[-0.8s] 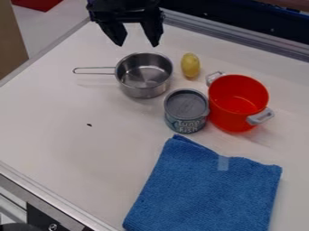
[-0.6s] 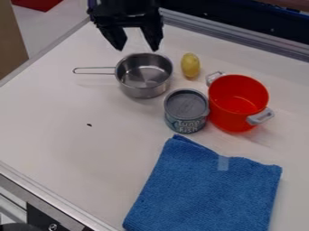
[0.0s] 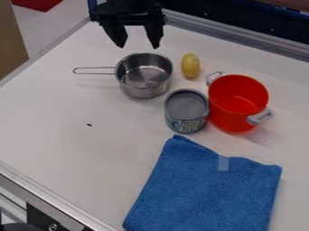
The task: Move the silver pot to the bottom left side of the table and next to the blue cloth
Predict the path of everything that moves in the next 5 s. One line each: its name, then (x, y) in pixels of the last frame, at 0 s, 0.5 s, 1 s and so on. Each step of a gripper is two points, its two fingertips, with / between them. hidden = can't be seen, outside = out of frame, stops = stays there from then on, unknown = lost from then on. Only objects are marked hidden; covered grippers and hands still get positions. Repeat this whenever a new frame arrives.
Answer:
silver pan: (142, 75) (142, 75) (142, 75) (142, 75) (142, 75) (141, 75) (140, 79) (127, 75) (112, 77) (100, 94) (91, 99)
black robot gripper: (122, 47)/(155, 48) (112, 39)/(139, 46) (108, 44)/(131, 52) (104, 49)/(124, 58) (113, 59)/(134, 68) (117, 76)/(127, 79) (117, 82)/(123, 83) (101, 84)/(108, 83) (84, 92)/(92, 89) (71, 115)/(81, 110) (65, 121)/(75, 115)

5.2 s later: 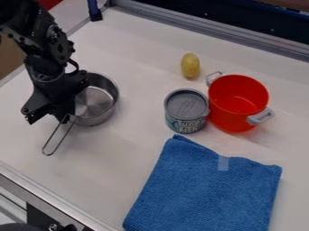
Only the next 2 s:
silver pan: (87, 99) (86, 102) (84, 108) stops
black robot gripper: (63, 122)/(73, 115) (60, 125)/(71, 117) (57, 131)/(70, 123) (50, 135)/(80, 119) (48, 126)/(86, 109)

